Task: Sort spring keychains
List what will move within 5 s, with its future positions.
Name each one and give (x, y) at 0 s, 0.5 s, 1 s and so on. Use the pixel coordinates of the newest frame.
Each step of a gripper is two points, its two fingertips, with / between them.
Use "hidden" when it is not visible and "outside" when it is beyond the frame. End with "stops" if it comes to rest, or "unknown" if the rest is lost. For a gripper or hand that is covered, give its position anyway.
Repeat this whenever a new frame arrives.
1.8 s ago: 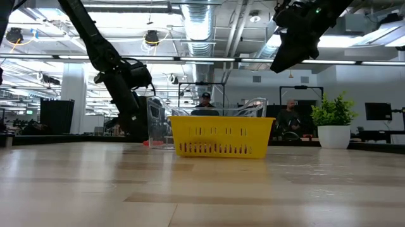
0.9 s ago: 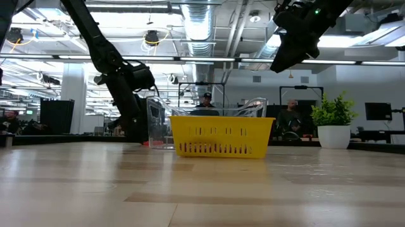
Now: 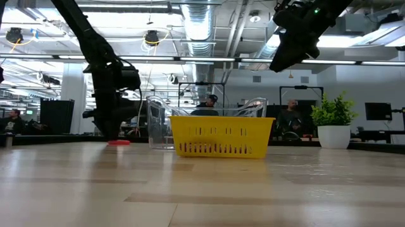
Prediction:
red spring coil keychain: (119, 143) (123, 137) (136, 102) (156, 66) (167, 77) (178, 88) (184, 146) stops
robot's left gripper: (111, 141)/(115, 142) (114, 141)/(114, 141) (126, 107)/(126, 107) (157, 52)/(157, 52) (181, 66)/(181, 66) (184, 68)/(183, 67) (184, 68)/(183, 67) (174, 47)/(174, 46) (140, 19)/(140, 17) (136, 35)/(135, 32) (139, 42)/(137, 38)
robot's right gripper: (271, 69)/(274, 71) (271, 68)/(274, 70) (271, 68)/(274, 70) (271, 68)/(274, 70) (271, 68)/(274, 70) (271, 68)/(274, 70) (271, 68)/(274, 70) (291, 82)/(293, 83) (274, 59)/(275, 63) outside/(304, 1) outside

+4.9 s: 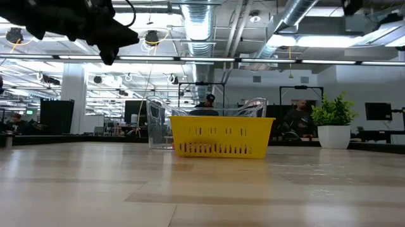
robot's left gripper: (139, 39)/(138, 36) (136, 49)/(135, 45) (127, 26)/(125, 22) (109, 26)/(107, 22) (103, 44)/(102, 40) (106, 34)/(104, 30) outside (103, 22)/(101, 18) (109, 60)/(108, 56) stops
robot's right gripper: outside (328, 30)/(322, 38) (328, 32)/(322, 41) (328, 32)/(322, 41) (327, 39)/(321, 47) (327, 40)/(321, 49) (325, 44)/(320, 52) (325, 44)/(320, 52) (327, 45)/(321, 53) stops

